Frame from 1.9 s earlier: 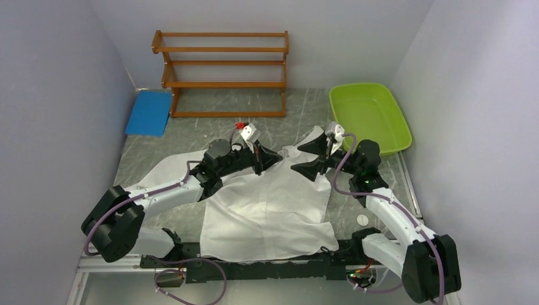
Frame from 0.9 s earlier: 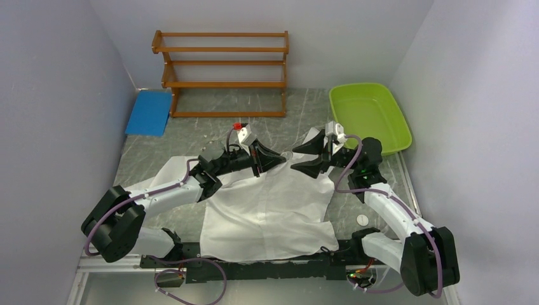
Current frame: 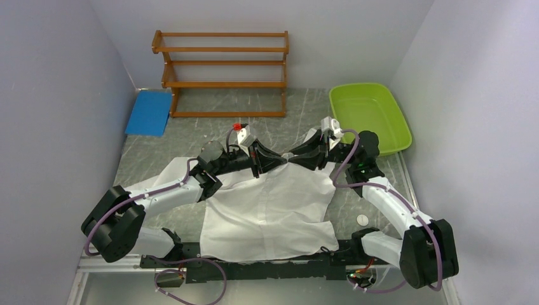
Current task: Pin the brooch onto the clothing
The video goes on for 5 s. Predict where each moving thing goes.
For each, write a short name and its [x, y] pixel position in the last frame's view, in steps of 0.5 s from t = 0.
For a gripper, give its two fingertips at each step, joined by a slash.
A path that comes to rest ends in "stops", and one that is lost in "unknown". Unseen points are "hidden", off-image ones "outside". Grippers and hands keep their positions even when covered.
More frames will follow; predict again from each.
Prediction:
round gold brooch: [287, 156] [287, 156] [287, 156] [286, 155] [284, 153] [281, 153] [277, 155] hidden hidden [264, 155] [263, 158]
robot's left gripper: [286, 160]/[286, 160] [286, 160]/[286, 160] [286, 160]/[286, 161] [286, 160]/[286, 160] [285, 159]/[285, 159] [283, 155]/[283, 156] [280, 159]/[280, 159] [273, 162]/[273, 162] [264, 155]/[264, 156] stops
robot's right gripper: [288, 159]/[289, 152] [288, 162]/[288, 152] [289, 160]/[289, 155] [288, 158]/[288, 155] [285, 157]/[286, 151] [283, 153]/[284, 150] [282, 160]/[289, 144] [287, 161]/[298, 148] [274, 156]/[280, 155] [266, 154]/[271, 155] [262, 154]/[264, 154]

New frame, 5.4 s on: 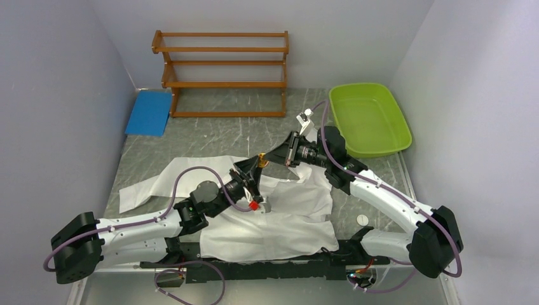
round gold brooch: [263, 159] [277, 165] [292, 170] [293, 176] [294, 181] [291, 184] [287, 189] [288, 185] [291, 177] stops
robot's left gripper: [259, 156]/[262, 164] [246, 159]/[263, 180] [240, 155]/[262, 160] [259, 172]/[276, 178] [273, 181]/[282, 185] [280, 186]/[281, 186] [277, 187]/[277, 187] [274, 187]/[274, 187] stops
robot's right gripper: [263, 156]/[264, 157] [283, 153]/[284, 153] [294, 166]/[295, 166] [294, 173]/[294, 172] [295, 176]/[296, 176] [293, 177]/[293, 177] [287, 182]/[287, 182] [291, 185]/[291, 185] [297, 171]/[297, 171] [283, 174]/[283, 174] [283, 179]/[283, 179]

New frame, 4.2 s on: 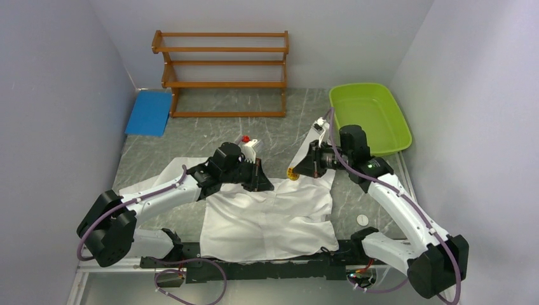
round gold brooch: [292, 174] [292, 175] [292, 176] [295, 172] [299, 165] [283, 174] [278, 180] [285, 178] [290, 177] [293, 177] [295, 178]
robot's left gripper: [273, 187]/[273, 187] [273, 187]/[273, 187] [272, 187]/[272, 187] [271, 186]/[271, 186] [264, 189]/[264, 189] [264, 188]/[264, 188] [263, 188]/[263, 188] [260, 188]/[260, 188] [258, 188]/[258, 188] [250, 179]/[264, 186] [281, 173]/[289, 187]
robot's right gripper: [293, 169]/[294, 169] [281, 176]/[281, 176] [286, 176]/[286, 176] [296, 167]/[296, 167] [301, 159]/[301, 159] [274, 172]/[274, 172] [277, 178]/[277, 178] [287, 176]/[287, 176] [291, 172]/[291, 172] [295, 171]/[295, 171] [297, 172]/[297, 172]

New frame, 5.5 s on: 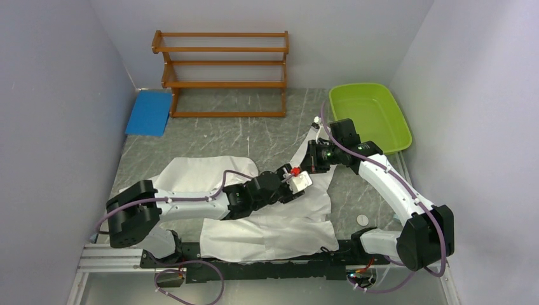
round gold brooch: hidden [297, 173] hidden hidden hidden [291, 159] [290, 160] [289, 164] [288, 167] [287, 167] [286, 172]
robot's left gripper: [293, 172]/[300, 185] [298, 176]/[299, 177] [298, 174]/[298, 174] [297, 177]/[297, 177] [294, 177]/[294, 177] [289, 171]/[289, 171] [289, 169]/[289, 169] [287, 171]/[287, 171] stops
robot's right gripper: [297, 172]/[297, 172] [299, 169]/[299, 169] [293, 165]/[304, 166] [301, 157]/[315, 155] [305, 167]/[315, 163] [301, 174]/[308, 170] [298, 169]/[299, 168] [293, 173]/[293, 173] [291, 175]/[291, 175] [292, 171]/[293, 171] [293, 169]/[304, 161]

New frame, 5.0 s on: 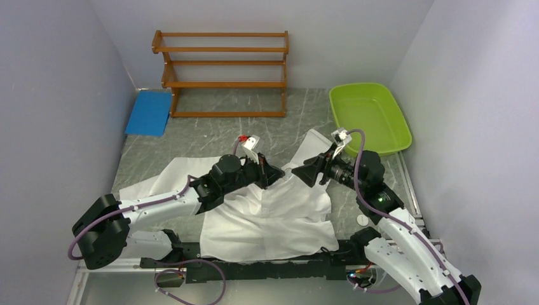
robot's right gripper: [293, 169]/[304, 161] [293, 166]/[298, 161] [290, 170]/[291, 164] [288, 173]/[289, 169] [289, 173]/[289, 172] [289, 174]/[289, 174] [289, 174]/[289, 173] [289, 174]/[288, 173] [289, 174]/[292, 159] [296, 179]/[304, 160] [293, 183]/[295, 169]

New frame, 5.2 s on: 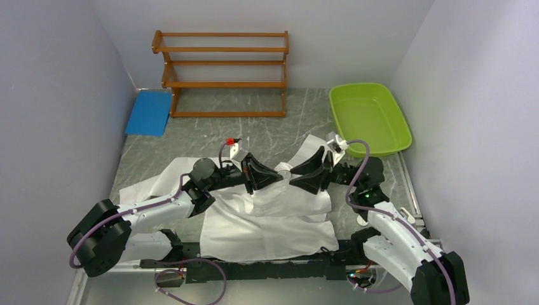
robot's right gripper: [289, 181]/[290, 171] [283, 184]/[283, 174] [285, 183]/[285, 179] [282, 178]/[283, 177] [281, 175]/[281, 174] [278, 178]/[279, 177] [283, 189]/[293, 166] [284, 185]/[288, 171] [281, 189]/[282, 175] [282, 183]/[283, 180] [281, 184]/[283, 176]

